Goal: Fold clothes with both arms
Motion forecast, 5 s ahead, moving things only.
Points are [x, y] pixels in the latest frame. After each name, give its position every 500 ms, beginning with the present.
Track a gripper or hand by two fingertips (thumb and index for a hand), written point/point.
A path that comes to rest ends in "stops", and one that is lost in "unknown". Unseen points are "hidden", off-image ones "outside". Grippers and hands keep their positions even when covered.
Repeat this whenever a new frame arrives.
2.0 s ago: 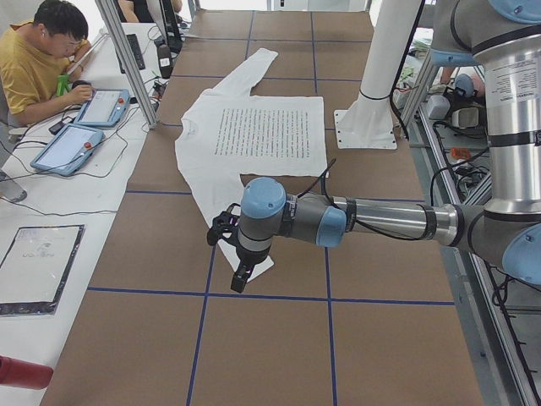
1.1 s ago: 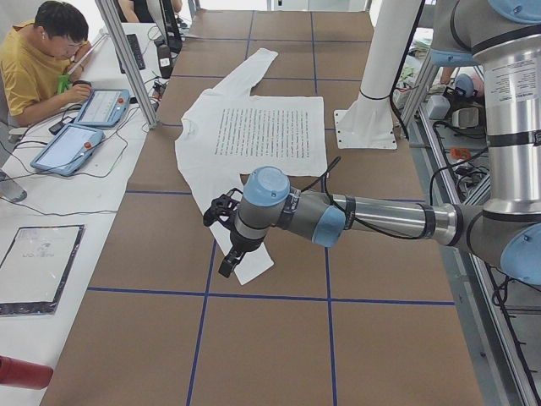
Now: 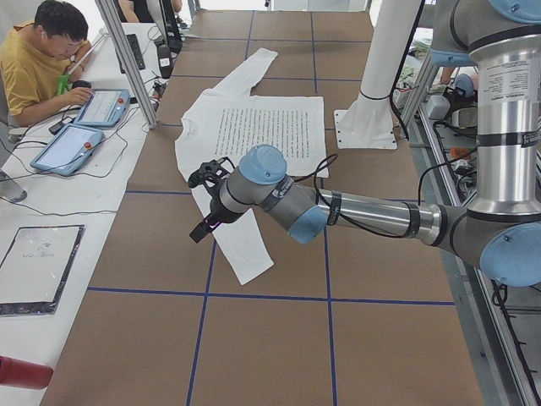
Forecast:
robot's right gripper: [266, 8]/[266, 2] [267, 33]/[269, 26] [268, 46]/[270, 40] [270, 54]/[273, 48] [272, 56]/[274, 51] [273, 57]/[274, 52] [272, 56]/[272, 55] [264, 53]/[264, 52] [240, 49]/[240, 49] [219, 58]/[219, 58] [209, 68]/[209, 68]

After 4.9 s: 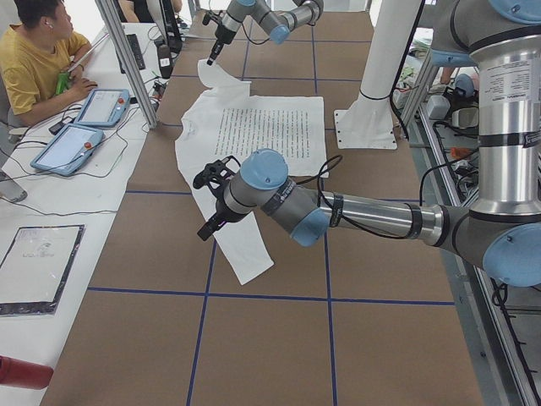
robot's left gripper: [204, 235]/[227, 215] [205, 236]/[227, 215] [205, 236]/[227, 216] [205, 237]/[227, 217] [205, 239]/[227, 218] [206, 240]/[228, 219] [206, 241]/[228, 220] [204, 237]/[225, 216] [196, 216]/[215, 194] [207, 211]/[225, 191] [228, 234]/[242, 213]
robot's right gripper: [209, 65]/[209, 65] [216, 85]/[216, 85] [218, 99]/[218, 99] [224, 117]/[224, 117] [233, 127]/[233, 127] [238, 131]/[238, 130] [236, 132]/[238, 123] [224, 123]/[231, 111] [211, 107]/[219, 96] [210, 70]/[217, 61] [222, 35]/[224, 27]

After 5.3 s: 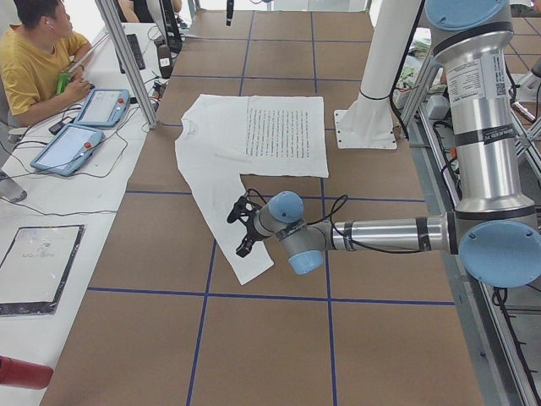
white long-sleeve shirt with printed text: [245, 151] [245, 151] [245, 151] [245, 151] [245, 151] [245, 151] [245, 150] [246, 146] [247, 142] [250, 135] [251, 134]
human hand on the left: [84, 79]/[91, 85] [87, 79]/[97, 83] [86, 78]/[96, 83] [82, 77]/[90, 83] [79, 78]/[85, 86] [76, 77]/[82, 87] [68, 74]/[74, 82] outside outside outside outside
human hand on the right: [70, 65]/[68, 72] [70, 65]/[68, 72] [70, 65]/[68, 72] [70, 65]/[68, 72] [70, 65]/[67, 72] [70, 65]/[67, 72] [69, 66]/[68, 74] [64, 70]/[67, 78] [61, 73]/[66, 81] [61, 74]/[66, 82] [57, 74]/[61, 81]
robot's left gripper: [238, 250]/[251, 228] [250, 262]/[261, 241] [258, 264]/[267, 247] [263, 267]/[270, 253] [265, 267]/[271, 256] [266, 261]/[266, 260] [259, 236]/[259, 236] [248, 187]/[248, 186] [231, 127]/[231, 127] [232, 78]/[232, 77] [250, 82]/[250, 82]

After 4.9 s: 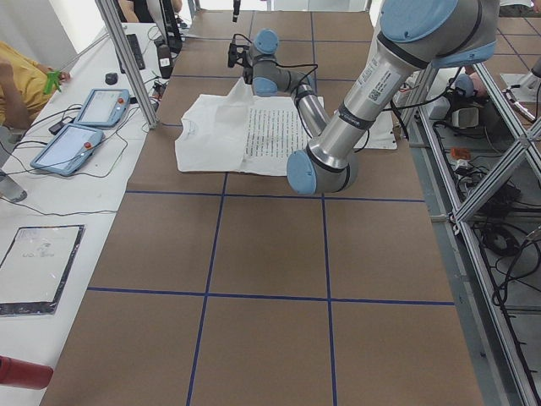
human hand on the right: [59, 74]/[63, 80] [50, 75]/[52, 84] [41, 77]/[40, 89] [34, 79]/[30, 92] [37, 79]/[35, 92] [37, 78]/[36, 90] [42, 72]/[44, 80] [46, 66]/[52, 70] [45, 65]/[51, 69] [46, 64]/[52, 69] [45, 60]/[50, 68]
robot's left gripper: [245, 77]/[245, 76] [260, 95]/[260, 92] [256, 106]/[260, 89] [244, 119]/[248, 102] [238, 131]/[242, 116] [226, 138]/[231, 123] [233, 142]/[238, 128] [244, 135]/[249, 121] [248, 117]/[252, 103] [247, 110]/[250, 96] [248, 109]/[253, 95]
robot's right gripper: [235, 23]/[235, 16] [235, 23]/[235, 16] [235, 26]/[236, 19] [234, 32]/[236, 25] [234, 33]/[236, 26] [234, 33]/[236, 26] [235, 33]/[237, 26] [235, 33]/[237, 26] [235, 34]/[237, 26] [236, 36]/[237, 29] [244, 48]/[246, 40]

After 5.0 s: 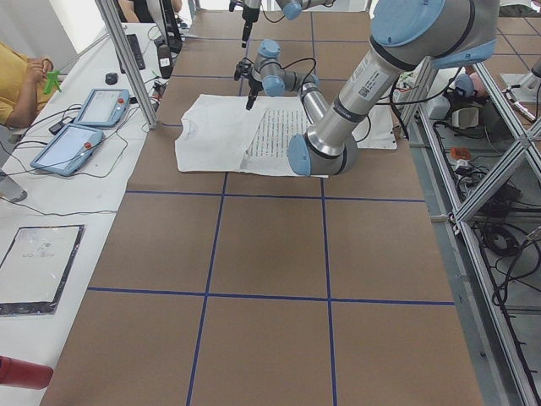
human hand on the left: [39, 60]/[45, 63] [37, 58]/[44, 61] [36, 56]/[43, 59] outside outside outside outside outside [19, 56]/[28, 61] outside outside
human hand on the right: [45, 60]/[50, 68] [43, 57]/[50, 65] [42, 54]/[51, 63] [41, 57]/[48, 66] [39, 62]/[45, 72] [38, 68]/[42, 78] [36, 68]/[40, 79] [34, 67]/[38, 79] [31, 67]/[36, 79] [28, 68]/[34, 80] [25, 69]/[32, 81]
robot's left gripper: [248, 110]/[253, 96] [259, 117]/[266, 102] [275, 138]/[280, 122] [302, 162]/[304, 146] [311, 178]/[312, 162] [320, 177]/[320, 169] [320, 176]/[320, 172] [320, 176]/[320, 172] [321, 176]/[321, 173] [321, 171]/[321, 171] [321, 160]/[321, 160]
robot's right gripper: [245, 49]/[247, 41] [268, 68]/[271, 60] [294, 77]/[296, 69] [300, 80]/[302, 72] [300, 80]/[302, 72] [300, 80]/[302, 72] [300, 80]/[302, 72] [300, 80]/[302, 72] [300, 80]/[302, 72] [301, 82]/[303, 74] [308, 93]/[310, 85]

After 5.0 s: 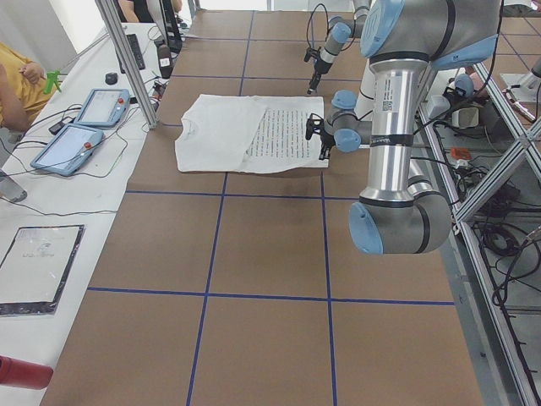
human hand on the right: [25, 69]/[32, 81] outside outside outside outside outside outside outside outside outside [14, 58]/[6, 62]
robot's left gripper: [321, 160]/[321, 159] [321, 158]/[321, 158] [321, 159]/[321, 158] [321, 159]/[321, 159] [321, 159]/[321, 159] [321, 158]/[321, 158] [329, 139]/[329, 139] [336, 106]/[336, 106] [315, 107]/[315, 107] [284, 113]/[284, 113] [257, 126]/[257, 125]
robot's right gripper: [308, 94]/[310, 85] [314, 99]/[316, 93] [317, 101]/[318, 95] [319, 102]/[320, 97] [320, 102]/[320, 98] [320, 100]/[320, 99] [318, 83]/[318, 82] [325, 52]/[325, 52] [307, 52]/[307, 51] [279, 45]/[279, 44] [253, 54]/[253, 54]

